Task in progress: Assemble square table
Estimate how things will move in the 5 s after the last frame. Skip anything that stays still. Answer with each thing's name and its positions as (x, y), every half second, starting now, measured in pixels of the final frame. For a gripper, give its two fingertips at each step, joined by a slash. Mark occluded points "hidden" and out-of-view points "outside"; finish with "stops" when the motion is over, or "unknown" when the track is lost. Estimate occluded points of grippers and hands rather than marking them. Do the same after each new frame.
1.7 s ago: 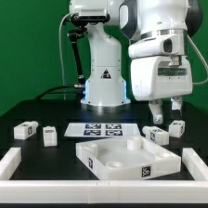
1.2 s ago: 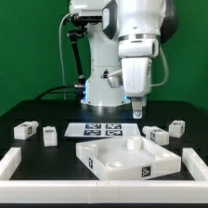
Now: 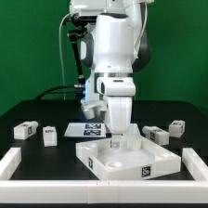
white square tabletop: (127, 157) (127, 157) (126, 157) (125, 157) (150, 164) (152, 167) stops
gripper: (115, 148)/(110, 141) (113, 147)/(110, 142) (112, 145)/(111, 144) (120, 146)/(119, 145) (149, 154)/(149, 153) (151, 156)/(150, 154) (154, 160)/(148, 151) (154, 160)/(148, 151) (167, 121)/(168, 118) (167, 119)/(173, 116) (166, 115)/(187, 114)

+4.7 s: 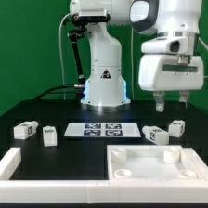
gripper: (165, 112)/(180, 110) (165, 115)/(189, 114) (161, 117)/(188, 119) (156, 118)/(183, 119) (154, 116)/(179, 118) (158, 122)/(183, 126) (167, 121)/(191, 123) (166, 122)/(190, 124) (163, 126)/(186, 130) (167, 128)/(182, 131) (169, 129)/(179, 130)

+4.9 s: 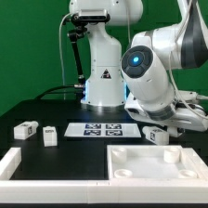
white table leg: (176, 128) (171, 120) (162, 99) (160, 105) (161, 99) (169, 102) (182, 102) (187, 112) (190, 125) (187, 138) (188, 145)
gripper: (169, 129)/(179, 130) (163, 120)/(174, 121) (154, 99)/(166, 99) (151, 98)/(164, 98) (153, 93)/(167, 92) (164, 86)/(180, 86) (174, 88)/(190, 87) (182, 98)/(199, 97) (180, 100)/(198, 99) (181, 118)/(198, 118) (180, 128)/(197, 128)

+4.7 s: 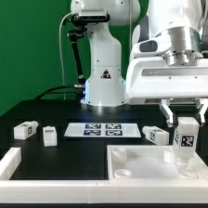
white square tabletop: (152, 168) (152, 168) (152, 168) (151, 168) (151, 168) (151, 168) (151, 168) (151, 168) (150, 167) (148, 167) (147, 166)
white table leg: (186, 142) (190, 147) (191, 154) (191, 157) (187, 156) (185, 156) (185, 156) (185, 156) (184, 156) (183, 155) (182, 155)
gripper: (178, 124)/(195, 124) (182, 130)/(198, 130) (185, 136)/(202, 135) (183, 139)/(200, 139) (177, 141)/(205, 141) (173, 141)/outside (163, 135)/(199, 136) (164, 136)/(200, 136) (163, 143)/(200, 144) (174, 144)/(193, 146) (175, 144)/(192, 148)

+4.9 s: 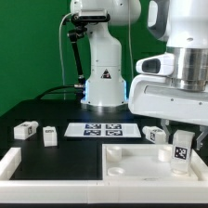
white square tabletop: (147, 166) (150, 167) (153, 168) stops
white table leg: (182, 155) (185, 156) (188, 158) stops
gripper: (175, 144)/(192, 147) (183, 146)/(195, 150) (185, 147)/(193, 151) (174, 145)/(206, 152) (171, 147)/outside (182, 148)/(199, 149) (183, 147)/(196, 151) (184, 148)/(190, 153) (179, 146)/outside (171, 147)/outside (178, 149)/(200, 150)

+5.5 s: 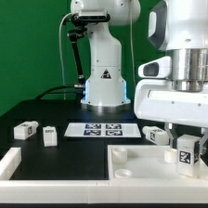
gripper: (180, 148)/(196, 151) (187, 148)/(192, 152) (184, 145)/(205, 152) (176, 146)/outside (169, 150)/(206, 152) (178, 151)/(194, 153) (181, 149)/(187, 154) (184, 149)/(184, 155) (181, 147)/(203, 156) (171, 149)/(206, 154) (181, 150)/(197, 153)

